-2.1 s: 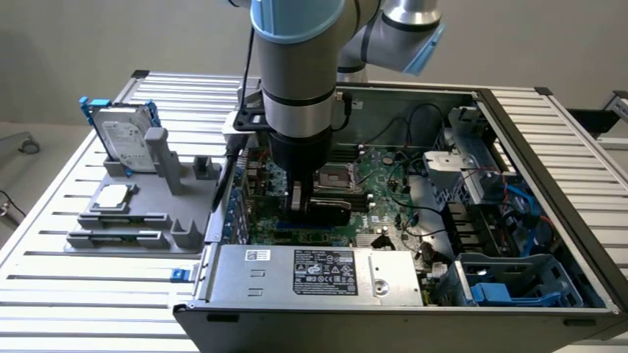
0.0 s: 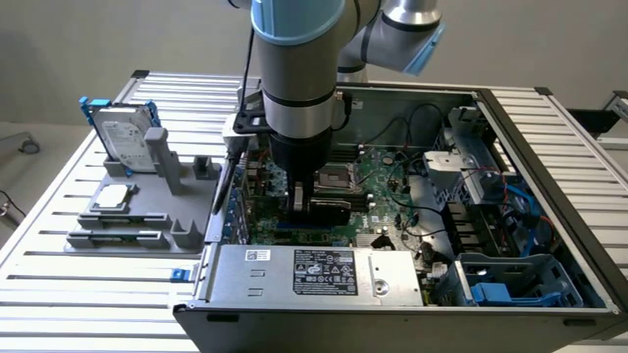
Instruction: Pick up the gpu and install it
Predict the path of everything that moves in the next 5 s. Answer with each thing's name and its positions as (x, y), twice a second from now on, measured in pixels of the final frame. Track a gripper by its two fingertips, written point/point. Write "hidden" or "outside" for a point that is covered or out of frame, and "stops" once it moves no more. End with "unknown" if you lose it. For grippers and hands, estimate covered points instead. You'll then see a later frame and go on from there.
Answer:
gripper: (303, 206)/(303, 215) (303, 207)/(303, 216) (303, 208)/(303, 217) (303, 209)/(303, 218) (303, 209)/(303, 219) (303, 210)/(303, 219) (303, 210)/(303, 219) (303, 208)/(303, 221) (303, 203)/(303, 220) (303, 197)/(303, 214) (303, 188)/(304, 205)

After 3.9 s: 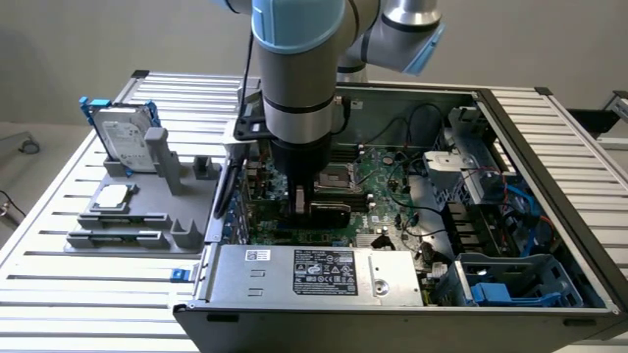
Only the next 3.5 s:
gripper: (303, 204)/(303, 221) (303, 198)/(303, 215) (303, 190)/(304, 207) (304, 180)/(304, 198) (305, 170)/(306, 187) (307, 159)/(308, 177) (308, 156)/(308, 165) (308, 160)/(308, 161)

